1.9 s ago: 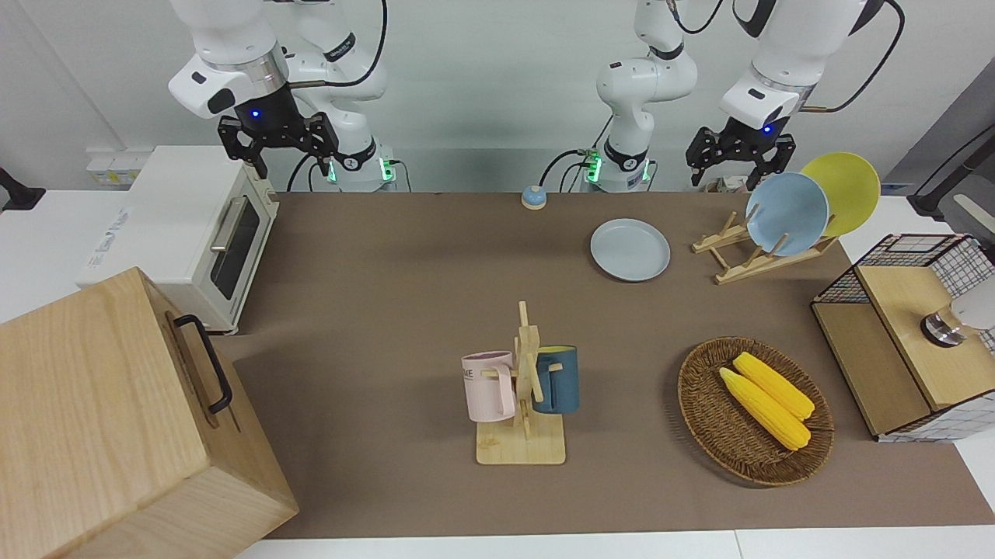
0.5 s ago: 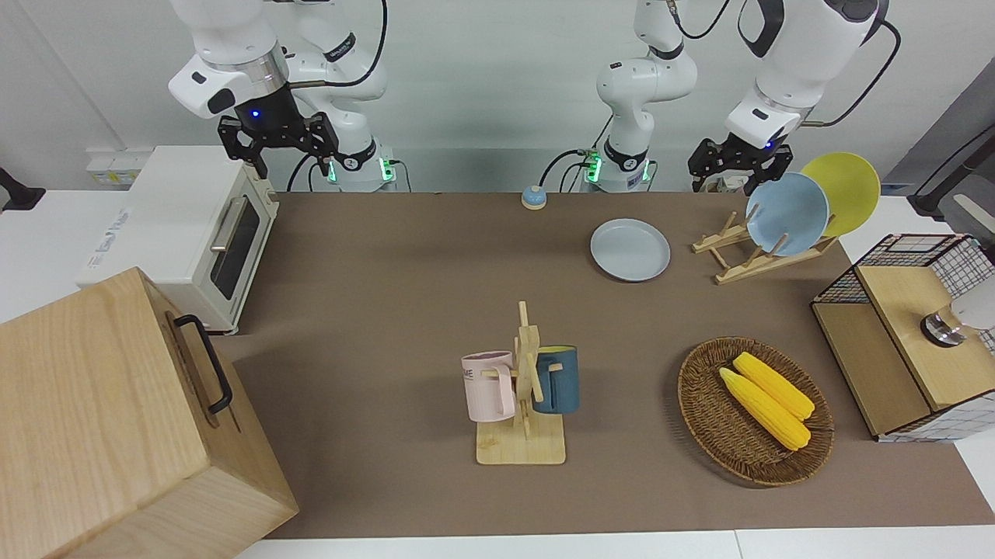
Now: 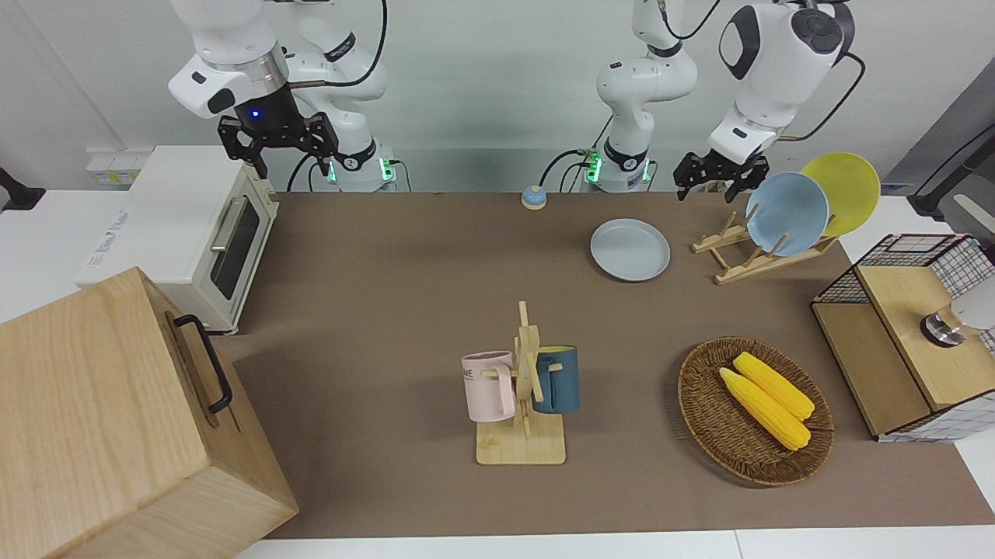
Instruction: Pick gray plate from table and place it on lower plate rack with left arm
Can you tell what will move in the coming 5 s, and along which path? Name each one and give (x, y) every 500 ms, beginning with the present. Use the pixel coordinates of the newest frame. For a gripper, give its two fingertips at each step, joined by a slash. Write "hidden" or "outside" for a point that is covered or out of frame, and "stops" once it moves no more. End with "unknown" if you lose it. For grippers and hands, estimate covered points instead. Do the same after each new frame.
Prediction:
gray plate: (630, 250) (630, 250) (630, 250) (630, 250) (630, 250) (630, 250) (631, 251) (631, 252) (631, 250) (635, 245) (651, 227)
right gripper: (681, 199)/(729, 202) (669, 207)/(713, 209) (667, 210)/(711, 212) (661, 223)/(703, 224) (653, 238)/(692, 240) (646, 253)/(682, 255) (653, 253)/(670, 255) (658, 253)/(664, 255) (656, 252)/(663, 253) (661, 240)/(667, 243) (680, 219)/(686, 222)

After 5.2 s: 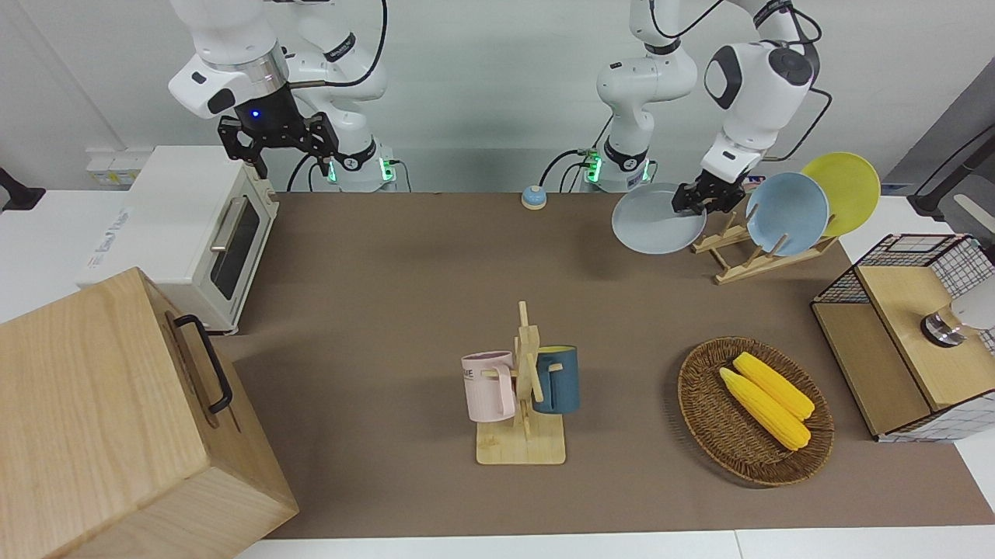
gray plate: (659, 219) (666, 206) (671, 183) (678, 167) (695, 148) (717, 150) (728, 159) (725, 181) (746, 199) (748, 212) (746, 218)
right gripper: (689, 210)/(695, 213) (698, 195)/(704, 198) (708, 172)/(714, 177) (717, 156)/(724, 161) (733, 135)/(740, 140) (746, 135)/(754, 139) (751, 142)/(759, 145) (744, 160)/(752, 163) (755, 179)/(762, 182) (748, 193)/(755, 196) (742, 201)/(750, 204)

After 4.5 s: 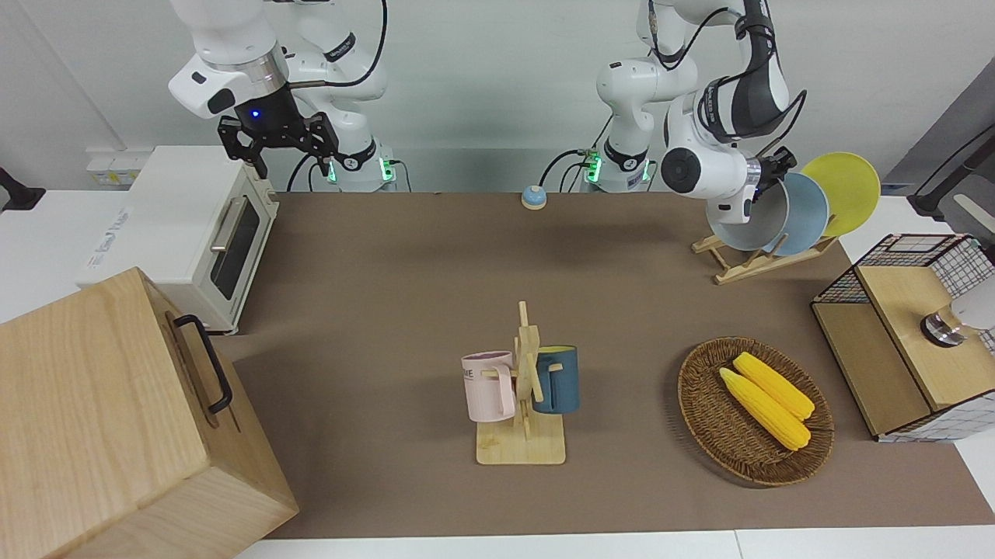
gray plate: (748, 211) (746, 218) (745, 224) (745, 227) stops
right gripper: (748, 193)/(756, 196) (743, 200)/(751, 203) (738, 207)/(746, 210) (737, 210)/(745, 213) (736, 211)/(744, 215) (732, 214)/(739, 217) stops

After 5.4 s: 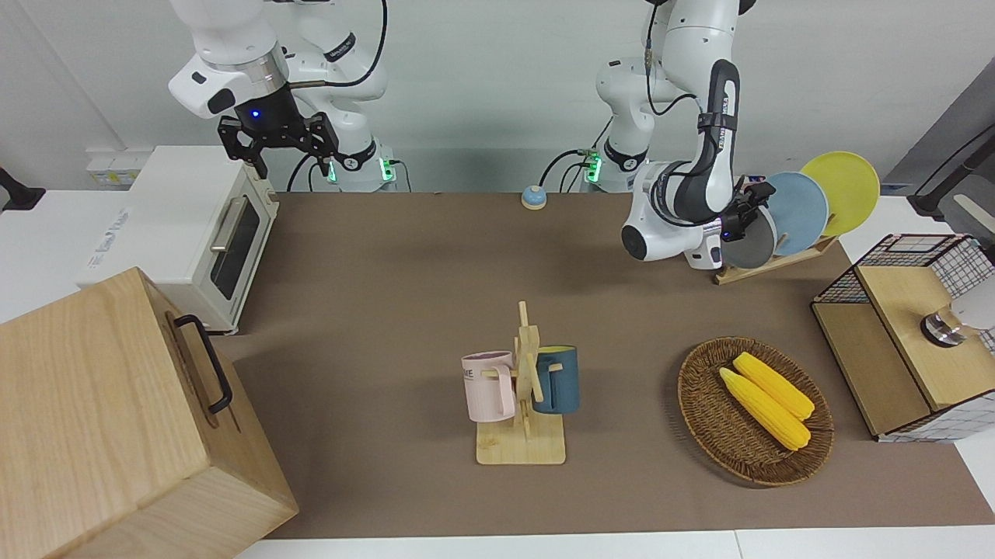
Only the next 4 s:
right gripper: (731, 220)/(738, 224) (719, 228)/(746, 227) (720, 231)/(752, 231) (725, 224)/(762, 224) (727, 211)/(770, 210) (711, 215)/(762, 210) (701, 209)/(757, 204) (700, 189)/(757, 191) (700, 169)/(757, 177)

